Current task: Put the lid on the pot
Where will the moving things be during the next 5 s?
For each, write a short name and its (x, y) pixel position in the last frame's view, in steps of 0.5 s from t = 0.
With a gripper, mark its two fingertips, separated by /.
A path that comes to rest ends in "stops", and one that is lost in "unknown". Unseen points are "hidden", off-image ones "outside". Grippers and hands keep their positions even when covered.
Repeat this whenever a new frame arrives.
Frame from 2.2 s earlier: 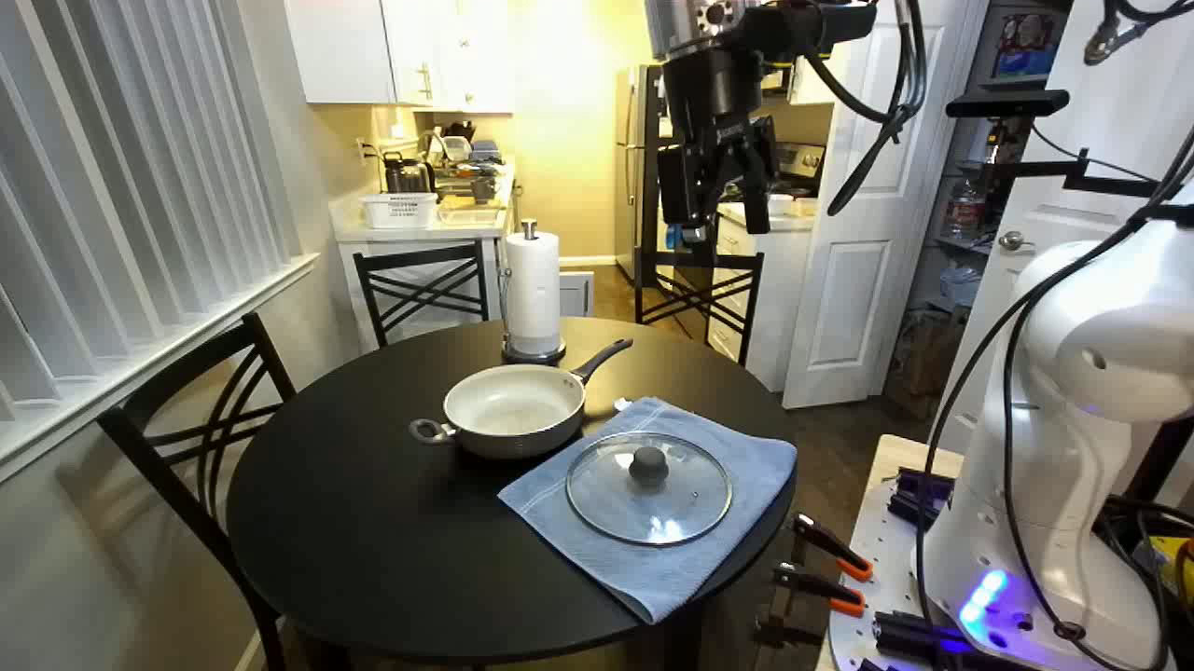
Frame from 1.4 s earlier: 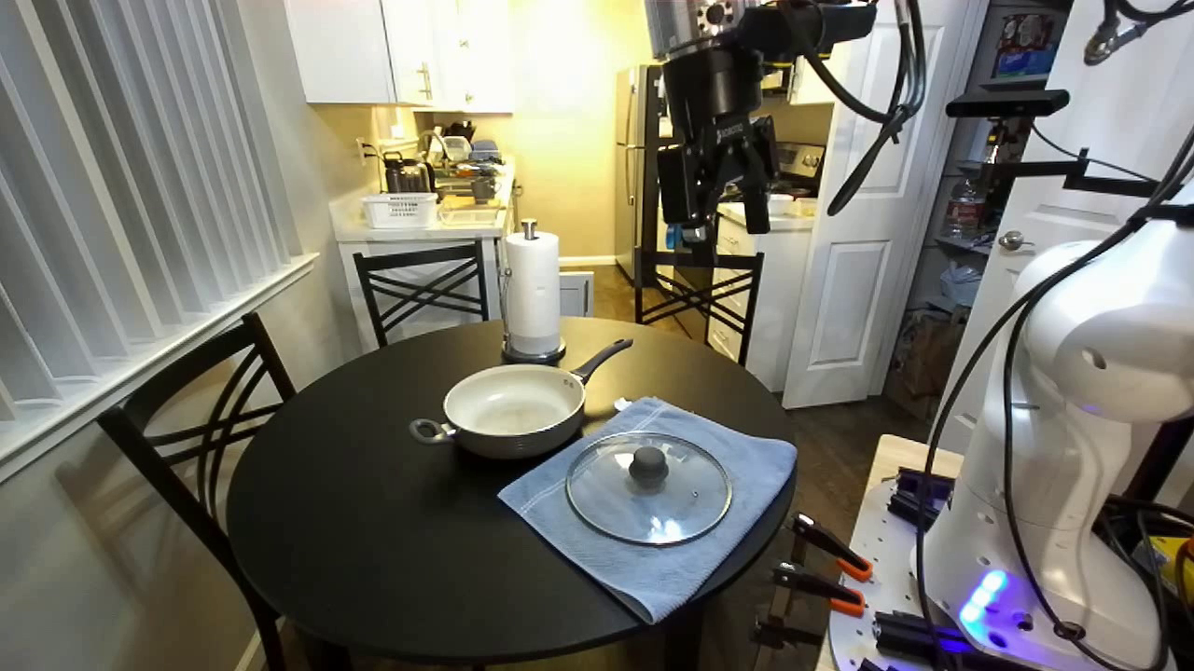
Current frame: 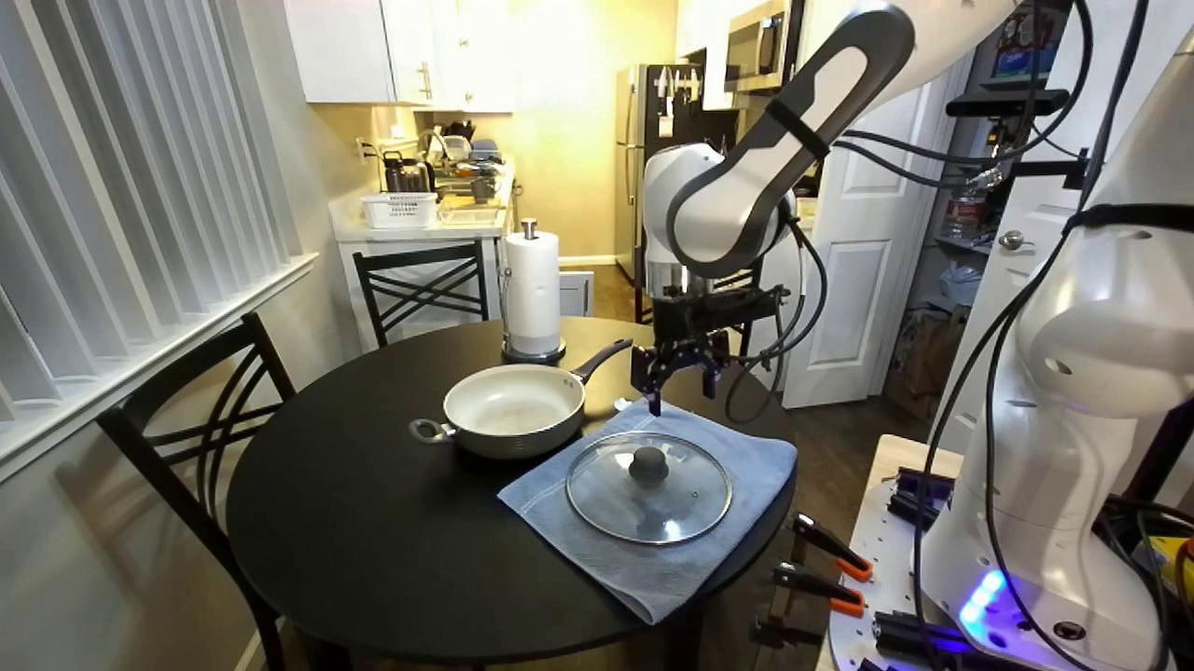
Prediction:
gripper: (707, 397)/(658, 413) (711, 413)/(663, 431) (709, 417)/(662, 436) (690, 438)/(641, 452) (686, 462)/(638, 471) (678, 473)/(629, 483) (672, 460)/(624, 469) (660, 457)/(628, 462) (659, 458)/(630, 462) (675, 462)/(627, 472) (667, 468)/(635, 475)

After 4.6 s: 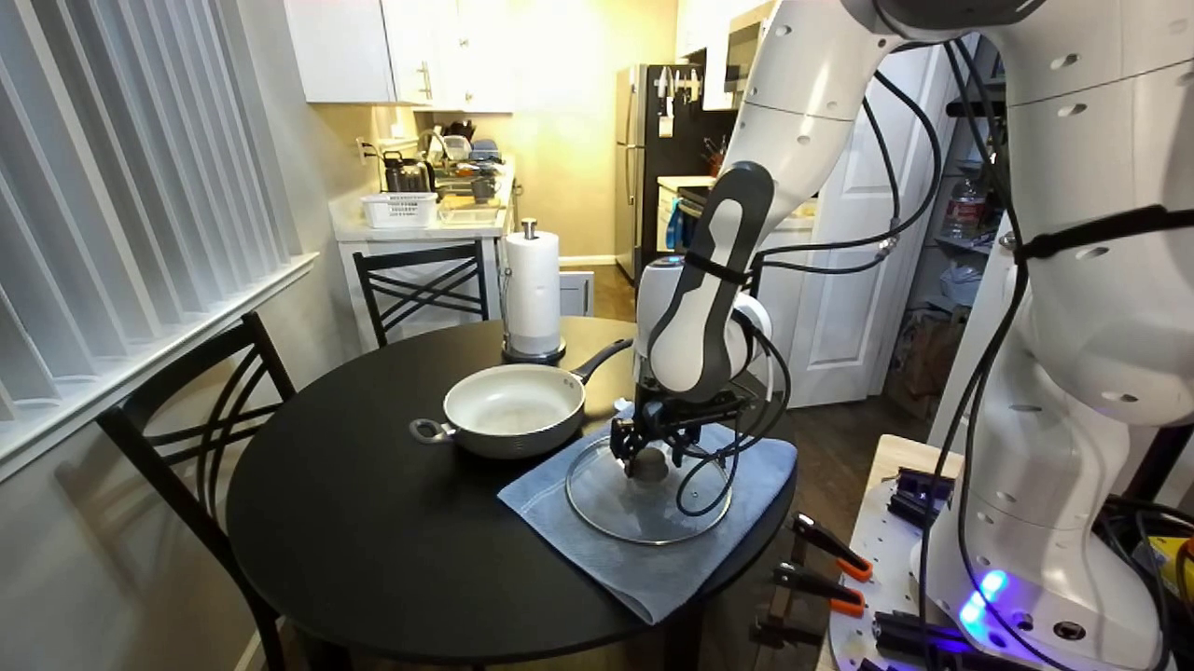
glass lid with black knob: (649, 486) (650, 485) (653, 483) (662, 472) (632, 439) (577, 405) (534, 391) (517, 389) (515, 378) (513, 392) (515, 392)
gripper: (675, 465)/(630, 474) (666, 468)/(636, 475) (669, 466)/(640, 473) (682, 450)/(654, 459) (652, 414)/(622, 427) (591, 372)/(558, 383) (551, 374)/(519, 382) (534, 373)/(504, 377) (531, 366)/(502, 365) (529, 382)/(501, 382) (530, 379)/(502, 377)

